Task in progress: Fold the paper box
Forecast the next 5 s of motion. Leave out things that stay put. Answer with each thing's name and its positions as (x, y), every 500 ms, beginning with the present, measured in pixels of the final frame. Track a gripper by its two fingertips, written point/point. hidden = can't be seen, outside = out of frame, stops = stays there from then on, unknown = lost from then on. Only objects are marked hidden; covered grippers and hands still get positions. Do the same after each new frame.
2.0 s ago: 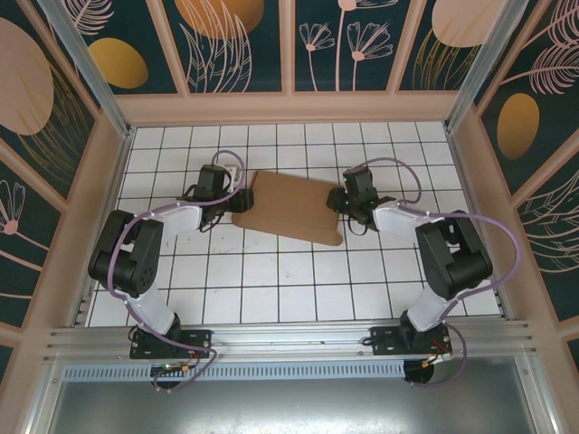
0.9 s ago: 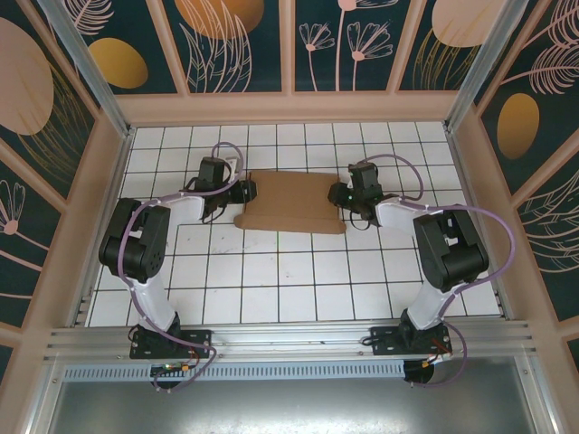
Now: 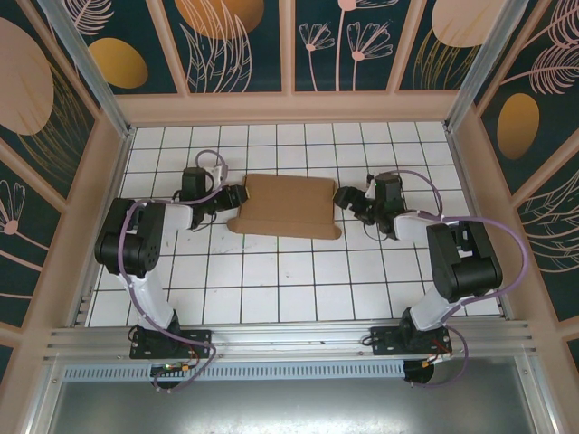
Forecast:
brown cardboard box: (287, 206) (284, 208) (281, 208) (281, 206) (280, 204) (291, 194) (303, 179) (307, 175) (307, 176) stops
robot's left gripper: (240, 195)/(247, 193) (238, 197)/(243, 195) (237, 199)/(240, 196) (236, 199)/(239, 196) (233, 200)/(239, 194) (218, 177)/(235, 178) (247, 177)/(276, 198) (254, 189)/(270, 209) (254, 184)/(268, 200) (258, 185)/(272, 203) (261, 187)/(271, 201)
robot's right gripper: (336, 197)/(352, 207) (330, 195)/(343, 205) (323, 198)/(335, 210) (315, 196)/(323, 207) (316, 196)/(321, 204) (325, 188)/(329, 197) (344, 173)/(347, 182) (348, 169)/(350, 179) (348, 181)/(350, 191) stops

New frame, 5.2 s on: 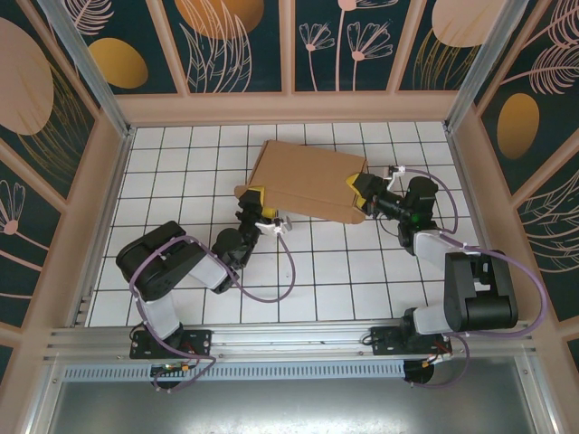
brown cardboard box: (306, 180) (306, 181) (305, 183) (307, 183) (305, 195) (299, 210) stops
robot's left gripper: (263, 188)/(270, 200) (263, 190)/(269, 199) (264, 193)/(269, 201) (268, 183)/(272, 194) (256, 192)/(259, 205) (253, 205)/(254, 219) (254, 204)/(255, 217) (257, 203)/(259, 215) stops
robot's right gripper: (348, 180)/(348, 190) (347, 180)/(348, 190) (353, 177)/(355, 192) (383, 168)/(391, 180) (383, 164)/(402, 168) (352, 185)/(373, 174) (343, 195)/(356, 184) (348, 199)/(357, 191) (351, 200)/(359, 193) (354, 204)/(359, 200) (355, 204)/(357, 201)

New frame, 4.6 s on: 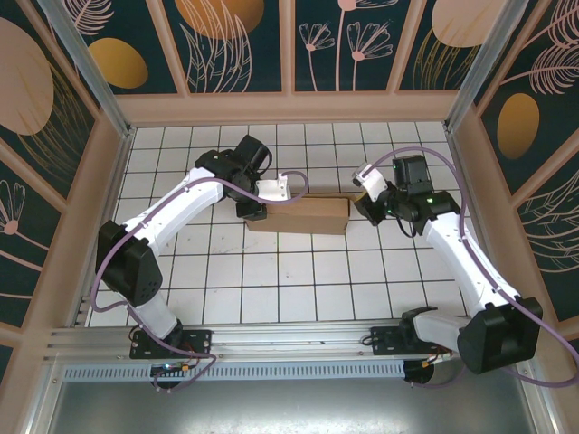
brown cardboard box: (298, 213) (298, 213) (299, 211) (303, 203) (303, 200) (299, 199) (298, 197) (297, 195) (299, 192) stops
robot's left gripper: (261, 201)/(262, 213) (261, 201)/(262, 213) (262, 198)/(264, 213) (266, 194)/(268, 208) (270, 193)/(274, 213) (278, 175)/(286, 204) (279, 167)/(290, 197) (282, 170)/(289, 187) (284, 167)/(291, 185) (285, 164)/(292, 184) (286, 163)/(293, 183)
robot's right gripper: (356, 203)/(358, 201) (355, 204)/(357, 201) (355, 199)/(355, 199) (357, 189)/(357, 189) (355, 187)/(356, 187) (353, 181)/(353, 181) (352, 179)/(352, 179) (351, 179)/(352, 179) (351, 170)/(351, 170) (352, 165)/(352, 165) (352, 164)/(352, 164)

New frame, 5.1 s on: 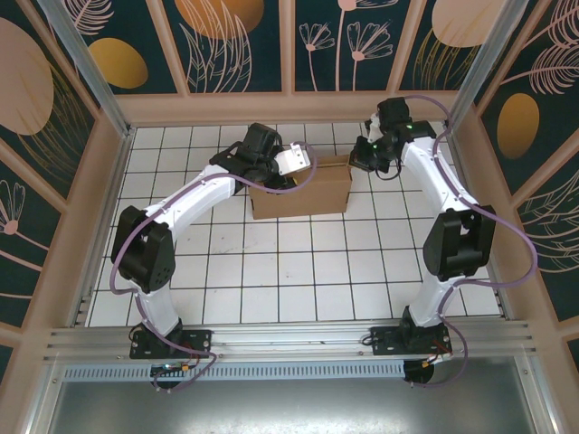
brown cardboard box: (299, 188) (300, 188) (301, 189) (299, 183) (299, 183) (299, 182) (298, 182) (298, 181) stops
robot's left gripper: (286, 163)/(293, 183) (283, 156)/(294, 182) (279, 156)/(295, 184) (260, 153)/(285, 176) (220, 151)/(238, 160) (234, 157)/(242, 163) (243, 160)/(243, 160) (247, 159)/(247, 159) (249, 154)/(249, 154) (252, 148)/(252, 148) (252, 149)/(252, 149)

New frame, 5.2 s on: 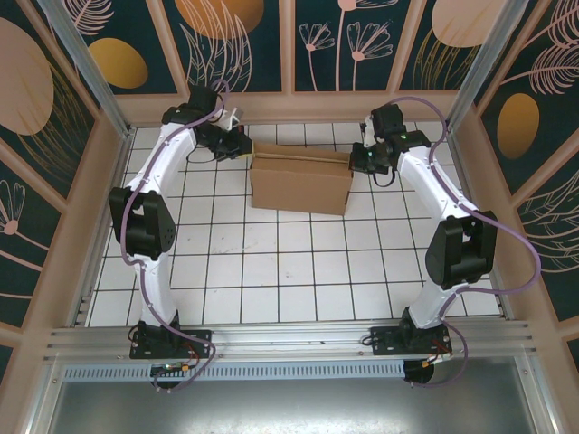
brown cardboard box: (301, 178) (303, 182) (304, 184) (303, 186) (303, 186) (303, 186) (303, 186) (303, 187) (303, 189) stops
robot's left gripper: (253, 153)/(253, 153) (256, 157)/(256, 157) (256, 160)/(256, 160) (256, 160)/(256, 160) (257, 159)/(257, 159) (255, 162)/(255, 162) (255, 165)/(255, 165) (252, 170)/(252, 170) (253, 171)/(253, 171) (255, 171)/(255, 171) (258, 171)/(258, 171)
robot's right gripper: (352, 166)/(352, 166) (355, 168)/(355, 168) (354, 169)/(354, 169) (354, 170)/(354, 170) (354, 172)/(354, 172) (355, 172)/(355, 172) (355, 171)/(356, 171) (354, 171)/(354, 171) (354, 174)/(354, 174) (352, 179)/(356, 179) (346, 172)/(368, 172)

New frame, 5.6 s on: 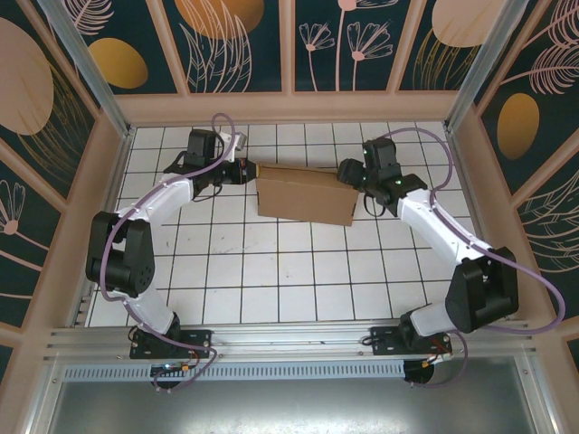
brown cardboard box: (307, 193) (308, 195) (309, 197) (310, 199) (311, 202) (311, 202) (311, 202) (311, 201) (311, 200) (311, 203) (311, 205)
robot's left gripper: (258, 172)/(258, 172) (254, 176)/(260, 175) (252, 183)/(261, 182) (256, 185)/(262, 184) (256, 185)/(262, 185) (256, 185)/(262, 185) (256, 185)/(262, 184) (256, 185)/(262, 184) (255, 186)/(262, 185) (254, 190)/(262, 190) (252, 196)/(262, 195)
robot's right gripper: (344, 171)/(363, 177) (346, 171)/(362, 179) (347, 171)/(363, 179) (348, 175)/(366, 184) (350, 174)/(373, 182) (354, 175)/(373, 182) (333, 168)/(344, 171) (333, 174)/(342, 177) (334, 174)/(342, 178) (336, 179)/(344, 182) (338, 182)/(345, 185)

